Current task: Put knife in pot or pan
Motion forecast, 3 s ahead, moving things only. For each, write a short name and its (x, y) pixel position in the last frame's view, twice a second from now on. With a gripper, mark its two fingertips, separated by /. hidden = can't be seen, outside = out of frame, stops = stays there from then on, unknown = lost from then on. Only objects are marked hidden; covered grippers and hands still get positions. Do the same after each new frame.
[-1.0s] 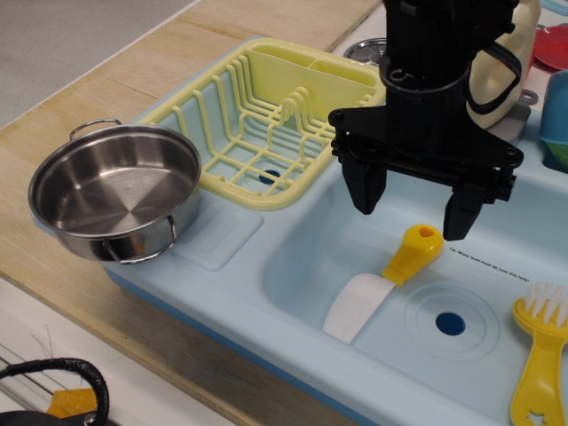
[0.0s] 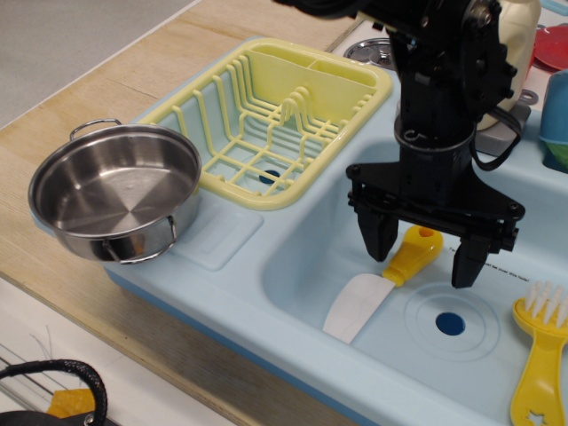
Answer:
toy knife with yellow handle: (383, 281) (391, 289) (401, 258) (375, 202) (304, 150) (200, 147) (80, 147)
black robot gripper: (379, 258)/(461, 285) (391, 270)/(439, 284) (403, 239)/(443, 250) (376, 184)/(420, 195) (306, 131)/(353, 141) (204, 122)/(254, 131) (90, 114)/(143, 119)

